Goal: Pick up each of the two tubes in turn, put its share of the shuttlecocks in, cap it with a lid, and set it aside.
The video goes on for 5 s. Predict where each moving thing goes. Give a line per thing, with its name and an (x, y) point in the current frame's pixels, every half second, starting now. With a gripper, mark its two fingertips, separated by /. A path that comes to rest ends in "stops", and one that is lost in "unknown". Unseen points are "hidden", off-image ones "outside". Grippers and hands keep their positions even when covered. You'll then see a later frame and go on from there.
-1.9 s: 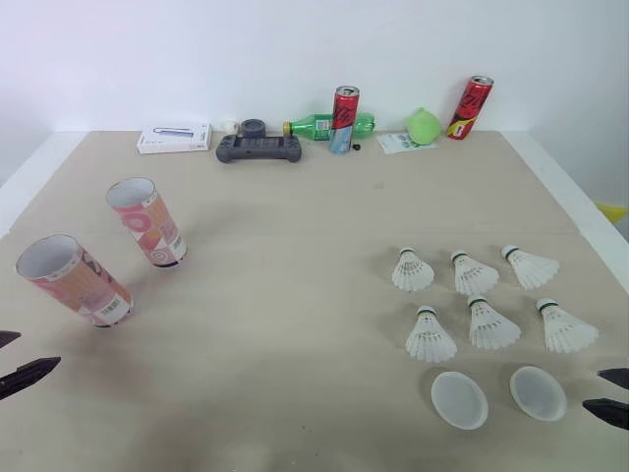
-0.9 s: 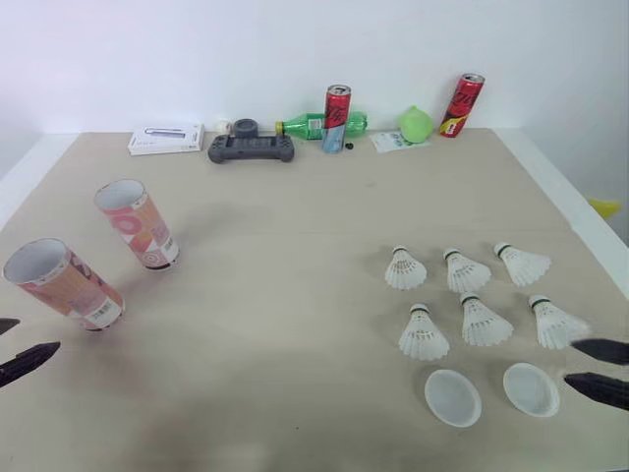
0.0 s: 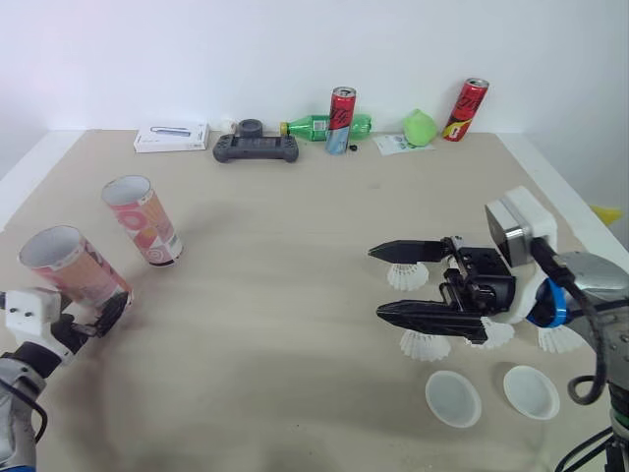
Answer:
pink and orange patterned tube: (79, 272) (84, 265) (93, 279) (186, 287) (218, 275) (227, 266) (229, 266) (230, 267) (239, 267) (248, 267) (254, 268)
white shuttlecock: (424, 334) (424, 334) (424, 334) (420, 334) (424, 335) (421, 332) (417, 330) (386, 325) (352, 293) (317, 261) (288, 247)
left gripper: (75, 284)/(128, 292) (91, 272)/(139, 275) (98, 285)/(143, 295) (183, 302)/(199, 326) (209, 290)/(220, 317) (216, 280)/(228, 307) (219, 280)/(232, 306) (219, 281)/(232, 308) (227, 280)/(238, 307) (236, 279)/(243, 306) (241, 279)/(247, 305)
right gripper: (369, 253)/(376, 312) (358, 256)/(367, 315) (372, 276)/(367, 325) (407, 316)/(376, 356) (418, 334)/(375, 357) (419, 339)/(371, 347) (403, 337)/(391, 337) (401, 350)/(386, 352) (373, 309)/(362, 313) (345, 268)/(338, 275) (327, 256)/(318, 264)

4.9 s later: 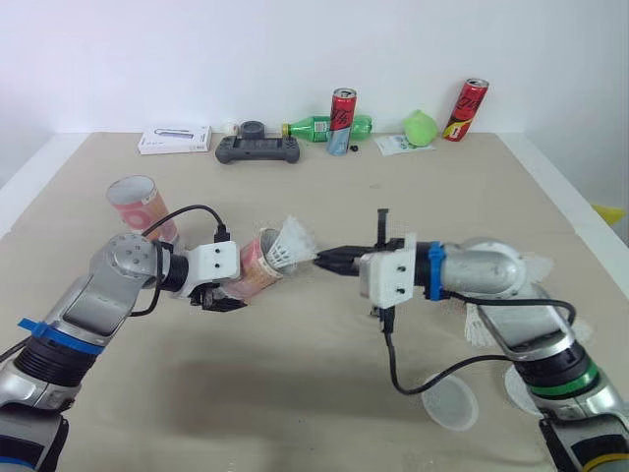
pink and orange patterned tube: (254, 267) (256, 269) (259, 269) (260, 269) (261, 268) (262, 267) (265, 267) (271, 268) (275, 268) stops
pink tube with ring pattern: (146, 220) (148, 220) (150, 220) (151, 220) (152, 220) (154, 220) (159, 220) (167, 220) (171, 221) stops
white shuttlecock: hidden hidden (399, 265) (367, 253) (336, 241) (317, 234) hidden hidden hidden hidden hidden
white shuttlecock: (486, 322) (484, 319) (484, 317) (486, 318) (488, 320) (490, 321) (495, 322) (503, 326) (508, 330) stops
white shuttlecock: hidden hidden (465, 268) hidden hidden hidden (478, 272) (486, 277) (490, 280) stops
round white plastic lid: (449, 401) (448, 398) (448, 396) (450, 397) (453, 398) (455, 400) (458, 403) (464, 409) (471, 410) (477, 408) (482, 404)
left gripper: (241, 278)/(247, 305) (242, 279)/(248, 306) (243, 280)/(249, 307) (244, 279)/(251, 306) (246, 279)/(252, 305) (247, 278)/(255, 305) (250, 277)/(258, 304) (255, 278)/(264, 305) stops
right gripper: (317, 254)/(313, 262) (367, 264)/(342, 276) (402, 270)/(363, 285) (381, 261)/(351, 273) (360, 252)/(339, 261) (341, 244)/(328, 262) (357, 243)/(339, 281) (466, 308)/(416, 327) (500, 342)/(446, 343) (499, 335)/(460, 331) (495, 326)/(477, 324)

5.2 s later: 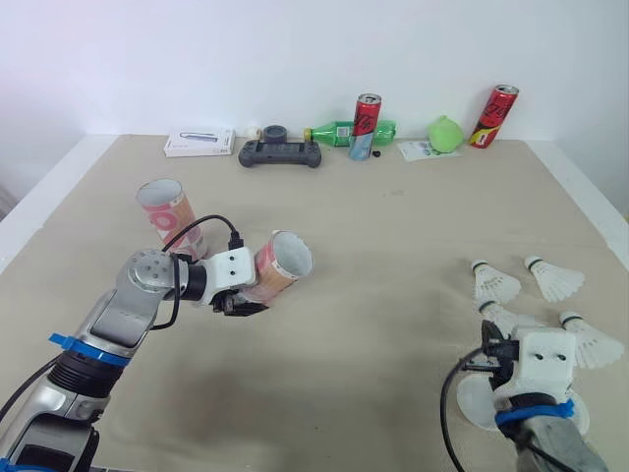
pink and orange patterned tube: (276, 268) (278, 267) (281, 266) (283, 265) (282, 266) (281, 266) (293, 261) (314, 230) (319, 244) (318, 261) (319, 262)
pink tube with ring pattern: (172, 221) (175, 220) (179, 218) (182, 216) (182, 216) (182, 216) (188, 214) (182, 213) stops
white shuttlecock: (509, 324) (438, 300) (368, 277) (297, 254) (296, 254) (295, 255) (303, 245) (317, 208) (320, 224) (320, 244) (320, 244)
white shuttlecock: (493, 282) (496, 284) (499, 285) (502, 286) hidden hidden (513, 288) (509, 283) (503, 281) (496, 282) (494, 280)
round white plastic lid: (485, 402) (487, 403) (490, 403) (492, 404) (492, 404) (492, 404) (500, 407) (497, 406) (492, 400) (487, 395) (410, 318)
left gripper: (259, 279)/(268, 307) (262, 278)/(271, 305) (264, 277)/(274, 304) (266, 275)/(276, 302) (267, 275)/(277, 301) (267, 274)/(277, 301) (280, 273)/(294, 298) (309, 250)/(335, 271) (313, 261)/(342, 280) (311, 274)/(339, 293) (310, 273)/(338, 293)
right gripper: (493, 323)/(485, 321) (433, 284)/(428, 291) (373, 246)/(372, 261) (313, 207)/(316, 231) (300, 228)/(304, 243) (286, 249)/(291, 256) (358, 251)/(361, 258) (446, 323)/(473, 370) (463, 348)/(485, 392) (466, 363)/(472, 380) (402, 284)/(401, 294)

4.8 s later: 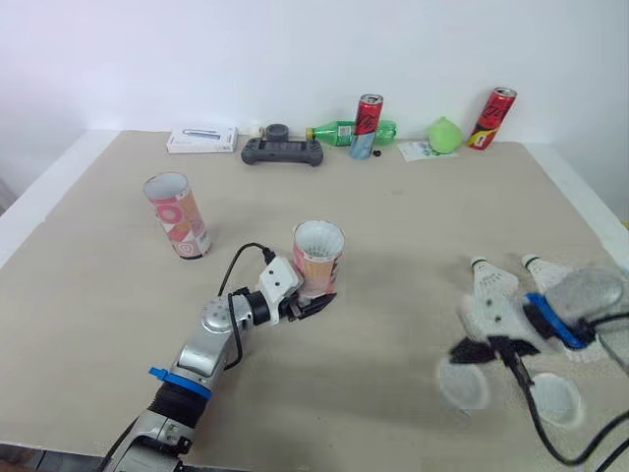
pink and orange patterned tube: (317, 262) (320, 262) (320, 262) (320, 262) (322, 262) (323, 263) (322, 262) (322, 262) (322, 262) (322, 262) (304, 263)
pink tube with ring pattern: (178, 216) (180, 216) (180, 216) (180, 216) (180, 216) (181, 216) (181, 216) (181, 216) (181, 216) (181, 216) (164, 218)
round white plastic lid: (464, 384) (330, 217) (331, 223) (326, 231) (327, 235) (327, 238) (324, 237) (324, 238) (324, 238) (324, 239) (304, 237)
left gripper: (309, 273)/(336, 293) (312, 273)/(340, 293) (312, 273)/(339, 292) (312, 273)/(340, 292) (313, 274)/(341, 293) (313, 274)/(342, 294) (313, 273)/(341, 293) (313, 274)/(341, 293) (313, 274)/(342, 294) (313, 274)/(342, 294) (281, 274)/(311, 302)
right gripper: (450, 352)/(450, 361) (329, 182)/(326, 194) (326, 196)/(325, 205) (321, 205)/(321, 212) (321, 210)/(321, 218) (321, 216)/(321, 224) (313, 187)/(324, 236) (321, 191)/(328, 228) (329, 195)/(332, 220) (337, 200)/(335, 211) (358, 255)/(337, 288)

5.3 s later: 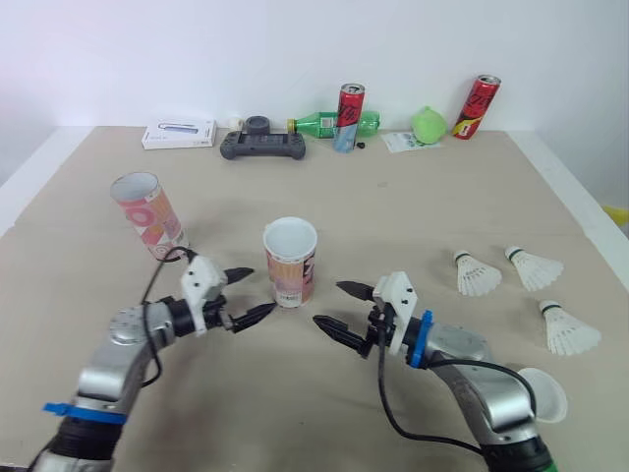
pink and orange patterned tube: (291, 263) (278, 258) (333, 226) (400, 208) (514, 248) (627, 287) hidden hidden (624, 335) (626, 340) hidden
white shuttlecock: (476, 273) (471, 273) (479, 275) (485, 276) (480, 272) (474, 268) (474, 268) (474, 268) (474, 268) (474, 267) (466, 264)
round white plastic lid: (290, 237) (277, 232) (340, 194) (390, 164) hidden hidden hidden hidden hidden hidden hidden
left gripper: (255, 270)/(277, 304) (221, 252)/(246, 290) (264, 229)/(289, 267) (304, 211)/(328, 250) (333, 213)/(352, 254) (363, 214)/(376, 258) (360, 215)/(374, 258) (356, 216)/(371, 259) (363, 221)/(373, 266) (369, 220)/(378, 266) (337, 217)/(354, 258)
right gripper: (336, 284)/(313, 318) (295, 264)/(269, 294) (345, 244)/(317, 264) (384, 228)/(355, 240) outside outside outside (627, 325)/(622, 324) outside outside (553, 255)/(496, 258)

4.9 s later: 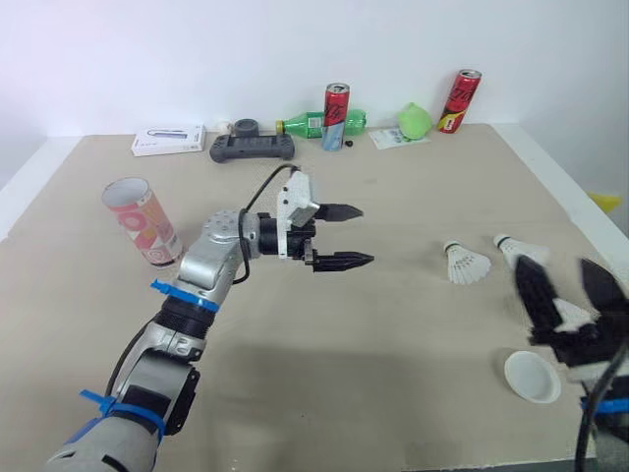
pink and orange patterned tube: hidden (626, 323) (625, 326) (623, 331) (622, 337) (622, 340) (618, 333) (617, 331) stops
pink tube with ring pattern: (143, 222) (144, 220) (144, 217) (142, 214) (141, 210) (155, 197) (238, 224) (265, 248) (267, 252) stops
white shuttlecock: (466, 264) hidden hidden hidden (470, 268) (473, 268) (465, 264) (462, 264) (415, 247) (357, 227) (309, 234)
left gripper: (363, 212)/(374, 258) (236, 238)/(273, 259) (175, 242)/(222, 251) (158, 231)/(203, 238) (140, 221)/(184, 224) (151, 207)/(192, 213) (228, 235)/(244, 255) (253, 258)/(257, 282) (255, 261)/(258, 285) (257, 261)/(259, 284) (259, 257)/(262, 282)
right gripper: (583, 259)/(521, 256) (431, 238)/(397, 266) (361, 230)/(339, 271) (346, 230)/(325, 272) (331, 230)/(310, 273) (372, 235)/(339, 265) (463, 265)/(418, 267) (466, 265)/(425, 262) (419, 252)/(391, 253) (366, 239)/(351, 244) (307, 245)/(298, 263)

